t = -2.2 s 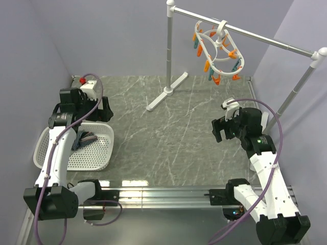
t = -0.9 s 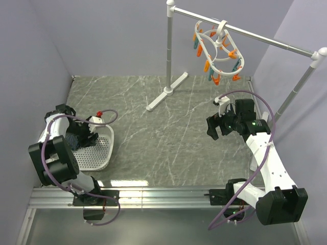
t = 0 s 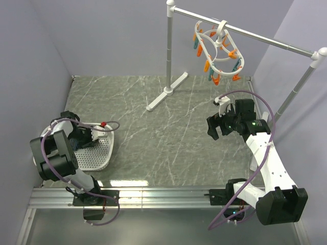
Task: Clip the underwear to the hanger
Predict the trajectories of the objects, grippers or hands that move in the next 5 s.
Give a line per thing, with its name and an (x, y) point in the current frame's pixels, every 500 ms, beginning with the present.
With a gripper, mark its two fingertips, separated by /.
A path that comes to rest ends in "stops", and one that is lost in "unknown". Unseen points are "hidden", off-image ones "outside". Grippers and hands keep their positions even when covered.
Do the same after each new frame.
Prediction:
navy striped underwear: (81, 140) (79, 138) (103, 121) (148, 130) (166, 140) (171, 143) (176, 147) (178, 150) (174, 151) (171, 158) (171, 161)
robot's left gripper: (93, 144)/(94, 146) (91, 133)/(91, 133) (100, 95)/(100, 95) (146, 107)/(146, 107) (169, 128)/(169, 128) (177, 126)/(177, 127) (151, 113)/(155, 131) (159, 126)/(157, 141) (162, 143)/(162, 144) (166, 154)/(166, 154) (168, 142)/(168, 142)
robot's right gripper: (208, 133)/(222, 124) (208, 129)/(221, 120) (204, 116)/(215, 103) (194, 121)/(201, 100) (180, 131)/(182, 111) (176, 126)/(176, 126) (183, 132)/(183, 132) (181, 135)/(181, 135) (176, 133)/(176, 133) (166, 127)/(166, 113) (192, 122)/(198, 114)

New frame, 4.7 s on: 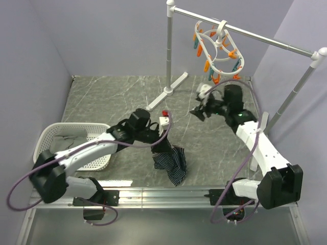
navy striped underwear: (171, 163) (172, 159) (172, 159) (170, 149) (173, 134) (179, 143) (178, 148) stops
robot's left gripper: (173, 151)/(173, 151) (167, 144)/(167, 144) (164, 147)/(164, 147) (156, 143)/(156, 143) (133, 118)/(133, 118) (129, 138)/(129, 138) (143, 134)/(144, 134) (143, 121)/(149, 125) (134, 99)/(146, 109) (148, 90)/(160, 103) (194, 94)/(201, 107)
robot's right gripper: (189, 112)/(195, 100) (187, 128)/(193, 127) (176, 141)/(184, 142) (186, 133)/(186, 133) (210, 118)/(210, 118) (211, 129)/(211, 129) (205, 126)/(205, 126) (205, 117)/(211, 118) (211, 116)/(223, 114) (219, 110)/(235, 106) (215, 95)/(227, 94)

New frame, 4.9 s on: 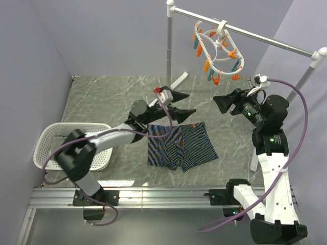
robot's left gripper: (189, 95)/(196, 109) (210, 87)/(216, 96) (217, 81)/(223, 89) (220, 82)/(221, 84) (219, 84)/(220, 86) (220, 84)/(221, 87) (220, 85)/(222, 87) (219, 84)/(223, 93) (200, 102)/(202, 114) (193, 113)/(197, 122) (185, 114)/(189, 123)
robot's right gripper: (215, 96)/(227, 95) (225, 82)/(236, 82) (224, 86)/(234, 86) (222, 86)/(232, 85) (216, 84)/(227, 80) (212, 83)/(224, 78) (213, 80)/(221, 77) (218, 75)/(220, 75) (217, 74)/(219, 74) (216, 73)/(218, 73) (220, 73)/(221, 73)

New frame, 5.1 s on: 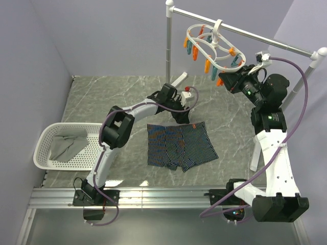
navy striped underwear: (180, 146) (180, 146) (180, 146) (180, 146) (180, 146) (180, 146) (180, 147) (181, 147) (178, 138) (184, 131) (190, 127)
white clip hanger with orange and teal pegs: (215, 50) (215, 49) (215, 49) (214, 49) (213, 49) (213, 49) (213, 49) (213, 49) (211, 50) (206, 48) (200, 50)
robot's left gripper: (185, 114)/(189, 123) (186, 119)/(189, 126) (190, 123)/(191, 127) (167, 106)/(172, 115) (145, 120)/(148, 126) (149, 122)/(152, 127) (158, 127)/(159, 130) (156, 131)/(156, 131) (164, 112)/(164, 112) (181, 101)/(181, 101) (193, 100)/(193, 100)
robot's right gripper: (221, 73)/(223, 73) (221, 73)/(222, 73) (220, 73)/(222, 72) (220, 73)/(221, 73) (219, 75)/(220, 75) (219, 75)/(220, 75) (219, 75)/(220, 75) (219, 75)/(220, 75) (216, 78)/(218, 77) (210, 79)/(211, 78) (205, 78)/(207, 77)

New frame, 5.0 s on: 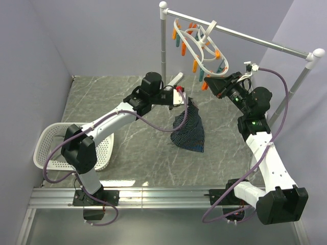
navy striped underwear: (189, 128) (199, 124) (199, 124) (199, 125) (194, 124) (194, 127) (193, 125) (195, 124) stops
white clip hanger with orange and teal pegs: (200, 50) (200, 50) (199, 50) (199, 50) (198, 49) (195, 50) stops
robot's left gripper: (193, 101)/(193, 101) (203, 96)/(203, 96) (206, 94)/(206, 94) (206, 95)/(206, 95) (198, 95)/(198, 95) (197, 96)/(197, 96) (198, 96)/(198, 96) (198, 94)/(198, 94) stops

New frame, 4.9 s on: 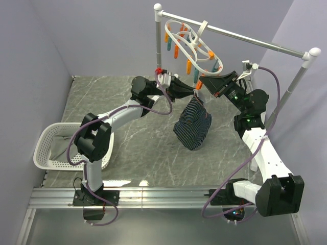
navy striped underwear: (193, 122) (192, 123) (193, 123) (193, 123) (193, 123) (194, 119) (193, 116) (193, 114) (195, 114) stops
white clip hanger with orange and teal pegs: (193, 49) (193, 49) (192, 48) (192, 48) (192, 49) (193, 49) (193, 49) (194, 49) (197, 50) (199, 50) (201, 49)
robot's left gripper: (198, 92)/(198, 92) (197, 94)/(197, 94) (198, 93)/(198, 93) (198, 93)/(198, 93) (198, 92)/(198, 92) (199, 88)/(199, 88) (198, 82)/(198, 82) (201, 83)/(201, 83) (201, 80)/(201, 80) (204, 83)/(204, 83) (205, 81)/(205, 81)

